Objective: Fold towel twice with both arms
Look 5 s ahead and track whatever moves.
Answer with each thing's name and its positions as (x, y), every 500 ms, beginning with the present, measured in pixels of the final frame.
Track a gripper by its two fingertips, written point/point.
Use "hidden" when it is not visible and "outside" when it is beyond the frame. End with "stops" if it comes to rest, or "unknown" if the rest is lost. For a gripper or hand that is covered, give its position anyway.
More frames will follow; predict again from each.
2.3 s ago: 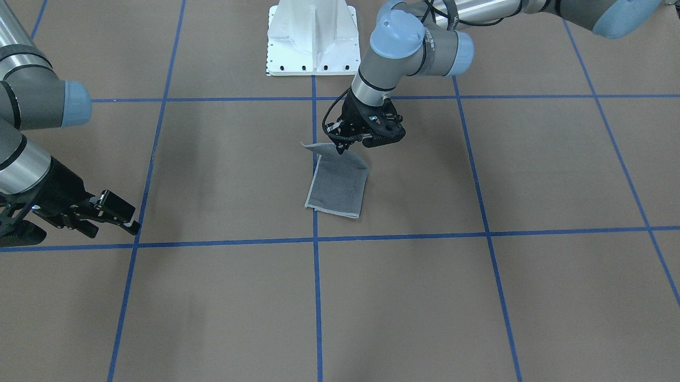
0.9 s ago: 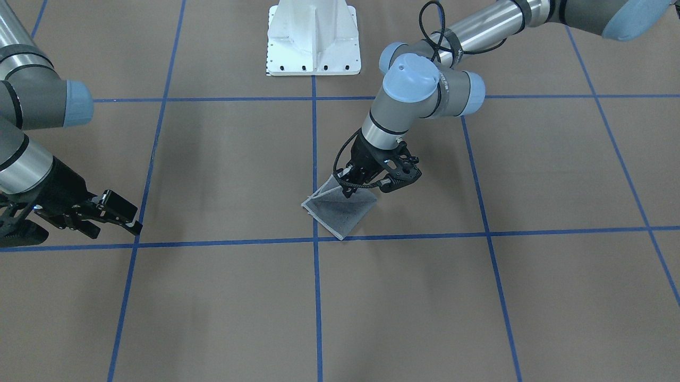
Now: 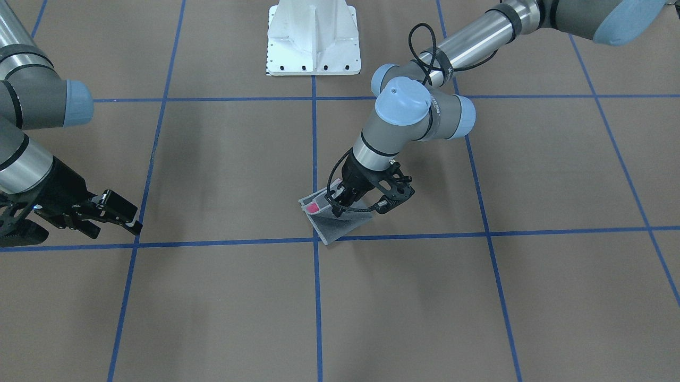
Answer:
robot's left gripper: (335, 215)/(334, 215) (340, 223)/(339, 224) (339, 224)/(324, 233) (342, 228)/(318, 248) (375, 238)/(350, 258) (462, 245)/(436, 260) (494, 248)/(468, 262) (503, 250)/(479, 265) stops
robot's right gripper: (140, 232)/(101, 235) (141, 232)/(102, 235) (139, 233)/(100, 235) (139, 232)/(100, 235) (180, 221)/(142, 224) (255, 201)/(219, 203) (314, 188)/(296, 189) (337, 201)/(337, 201) (343, 222)/(343, 222) (326, 254)/(326, 254) (316, 271)/(316, 271)

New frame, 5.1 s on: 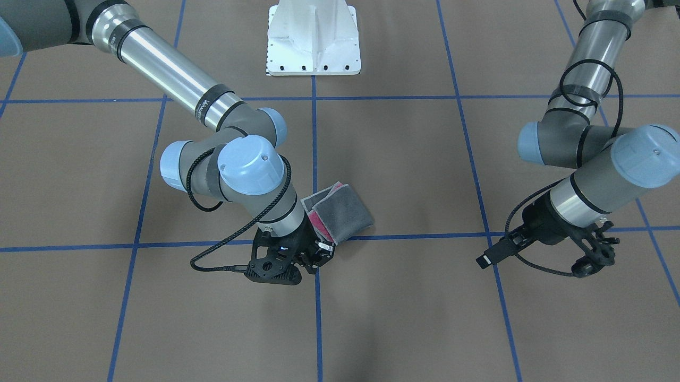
grey and pink towel: (337, 212) (338, 213) (338, 213) (339, 213) (339, 213) (339, 213) (327, 215) (313, 217) (301, 219) stops
robot's left gripper: (504, 249)/(480, 264) (504, 249)/(479, 264) (503, 249)/(479, 264) (503, 249)/(479, 264) (503, 249)/(478, 264) (503, 249)/(478, 264) (503, 249)/(478, 264) (502, 249)/(477, 264) (501, 248)/(476, 263) (522, 255)/(495, 265) (655, 268)/(614, 267)
robot's right gripper: (314, 272)/(314, 272) (322, 241)/(313, 241) (330, 223)/(304, 225) (331, 214)/(313, 216) (328, 211)/(312, 213) (321, 212)/(320, 213) (313, 215)/(313, 215) (288, 212)/(287, 212) (273, 220)/(257, 222) (212, 248)/(173, 248) (55, 272)/(3, 282)

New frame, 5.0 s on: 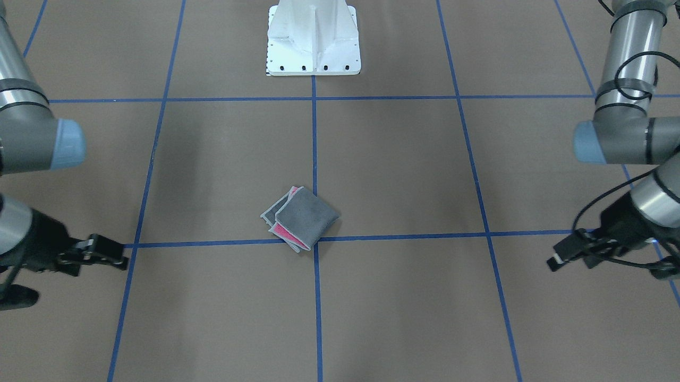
robot's left gripper: (658, 268)/(617, 267) outside outside outside outside outside outside stops
robot's right gripper: (52, 272)/(0, 282) outside outside outside outside outside outside outside outside stops

